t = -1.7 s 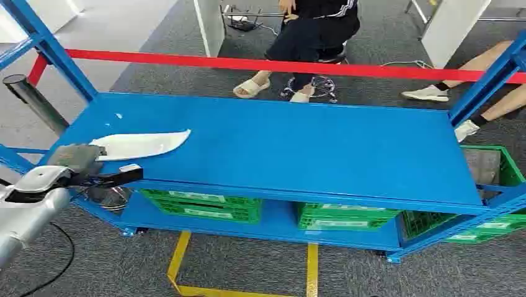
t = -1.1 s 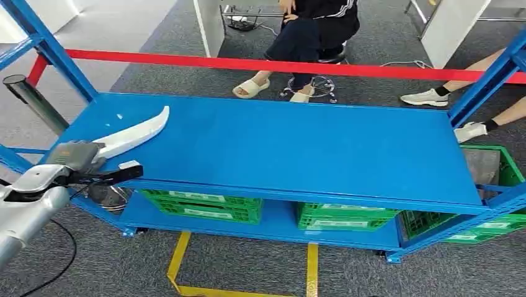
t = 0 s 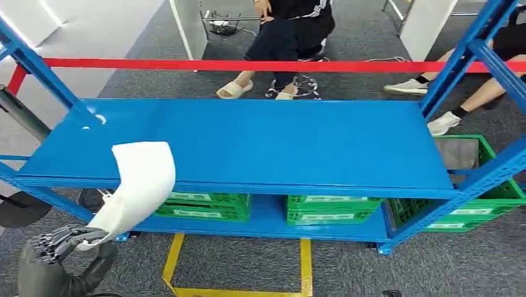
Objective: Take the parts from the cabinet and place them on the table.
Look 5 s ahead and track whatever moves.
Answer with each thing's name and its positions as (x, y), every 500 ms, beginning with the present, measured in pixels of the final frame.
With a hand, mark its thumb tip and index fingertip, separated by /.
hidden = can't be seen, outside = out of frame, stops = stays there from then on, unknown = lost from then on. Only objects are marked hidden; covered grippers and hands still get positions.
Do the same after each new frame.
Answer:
white curved plastic panel: (136, 188) (119, 190) (109, 187) (113, 180) (126, 177) (135, 175) (145, 173) (148, 175) (159, 174) (165, 176) (178, 179)
left robot hand: (109, 242)/(107, 233) (105, 247)/(93, 235) (103, 245)/(84, 233) (109, 238)/(86, 228) (118, 234)/(95, 223) (126, 232)/(103, 219) (134, 229)/(111, 216) (136, 230)/(113, 217) (144, 229)/(122, 216) (145, 231)/(128, 217) (153, 233)/(138, 219)

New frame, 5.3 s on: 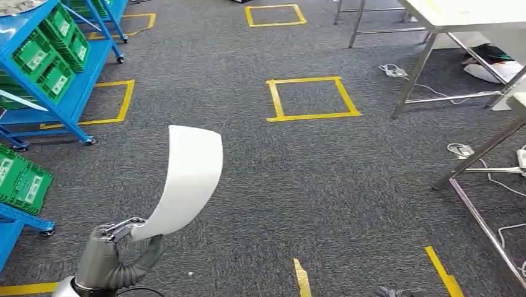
white curved plastic panel: (187, 180) (180, 178) (178, 176) (179, 176) (184, 177) (194, 181) (204, 186) (213, 185) (221, 179) (227, 175) (230, 173)
left robot hand: (158, 235)/(145, 221) (154, 232)/(140, 217) (155, 231)/(138, 216) (157, 231)/(140, 215) (160, 231)/(144, 216) (164, 235)/(152, 219) (168, 238)/(160, 223) (174, 235)/(166, 219) (181, 228)/(171, 211) (187, 222)/(175, 205) (191, 220)/(178, 202)
right robot hand: (381, 296)/(379, 288) (390, 295)/(386, 279) (391, 294)/(387, 278) (392, 294)/(389, 280) (392, 295)/(390, 282) (391, 295)/(389, 282) (389, 295)/(387, 282) (384, 296)/(383, 284) (377, 296)/(377, 286) (373, 296)/(375, 288) (375, 296)/(378, 291)

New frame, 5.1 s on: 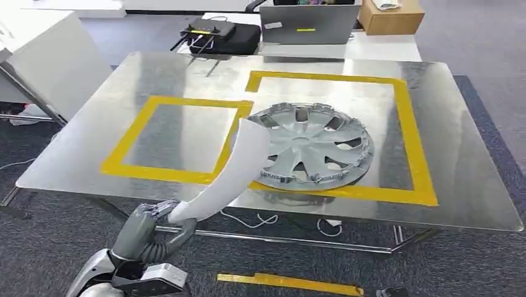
white curved plastic panel: (231, 173) (234, 168) (237, 163) (240, 158) (215, 138) (190, 135) (174, 135) (170, 136) (164, 136) (147, 124) (130, 113)
left robot hand: (192, 220)/(179, 202) (197, 208)/(190, 191) (202, 196)/(200, 181) (208, 185)/(210, 171) (188, 162)/(192, 148) (166, 161)/(166, 145) (145, 171)/(138, 146) (127, 191)/(111, 151) (113, 206)/(90, 155) outside outside
right robot hand: (376, 296)/(378, 291) (372, 296)/(374, 290) (369, 296)/(369, 288) (366, 295)/(365, 286) outside outside outside outside outside outside outside

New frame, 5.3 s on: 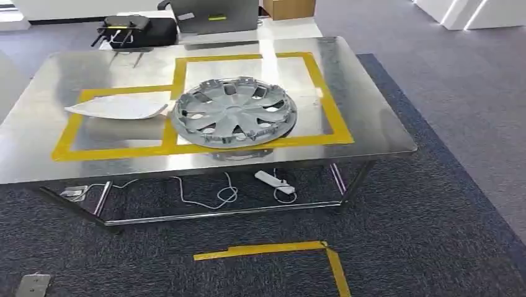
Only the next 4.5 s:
white curved plastic panel: (120, 107) (166, 82) (226, 65) (286, 56) (349, 49) (410, 49) (471, 59) hidden hidden hidden
left robot hand: outside outside outside (98, 295)/(98, 282) (99, 293)/(95, 274) (103, 287)/(96, 268) (104, 286)/(97, 266) (104, 283)/(95, 263) (104, 284)/(96, 264) (108, 281)/(95, 262)
right robot hand: outside outside outside (378, 296)/(373, 285) (377, 284)/(370, 263) (380, 282)/(374, 260) stops

